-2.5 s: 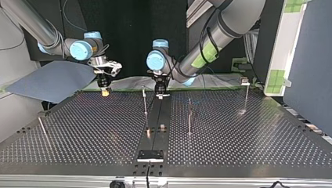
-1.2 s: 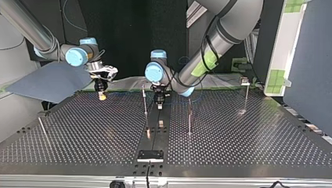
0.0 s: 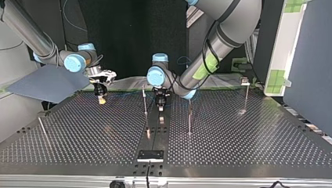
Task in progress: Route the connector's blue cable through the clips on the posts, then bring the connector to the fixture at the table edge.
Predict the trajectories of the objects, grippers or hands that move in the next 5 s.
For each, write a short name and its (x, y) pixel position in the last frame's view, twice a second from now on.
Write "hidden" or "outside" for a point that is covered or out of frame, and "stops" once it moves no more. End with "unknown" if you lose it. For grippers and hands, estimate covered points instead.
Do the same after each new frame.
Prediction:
robot's left gripper: (161, 110) (161, 110) (161, 110) (161, 108) (159, 100) (159, 96) (155, 91) (148, 87) (146, 84) stops

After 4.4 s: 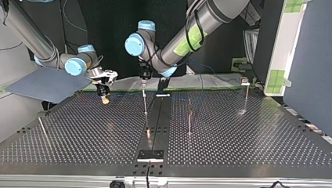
yellow connector: (106, 101) (106, 101) (106, 101) (106, 101) (106, 100) (105, 100) (105, 100) (102, 101) (96, 103) (88, 106) (71, 109)
thin blue cable: (186, 100) (186, 100) (186, 100) (186, 100) (186, 100) (186, 100) (186, 100) (185, 100) (184, 101) (181, 101) (174, 102)
robot's left gripper: (146, 84) (147, 83) (147, 81) (152, 79) (153, 73) (160, 66) (166, 62) (176, 53) (185, 43) (190, 34) (192, 33)
robot's right gripper: (107, 99) (107, 99) (107, 99) (107, 99) (107, 98) (107, 98) (107, 98) (106, 98) (102, 100) (91, 103) (75, 106)

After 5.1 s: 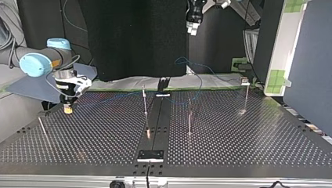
yellow connector: (68, 110) (49, 115) (33, 116) (40, 109) (32, 107) (35, 108) (37, 109) (39, 110) (40, 111) stops
thin blue cable: (172, 102) (164, 97) (155, 94) (157, 96) (154, 93) (155, 95) (156, 96) stops
robot's left gripper: (192, 33) (191, 34) (191, 34) (191, 35) (191, 36) (190, 38) (189, 39) stops
robot's right gripper: (72, 108) (53, 112) (37, 114) (43, 107) (36, 106) (42, 105) (39, 106) (42, 109) (43, 109) stops

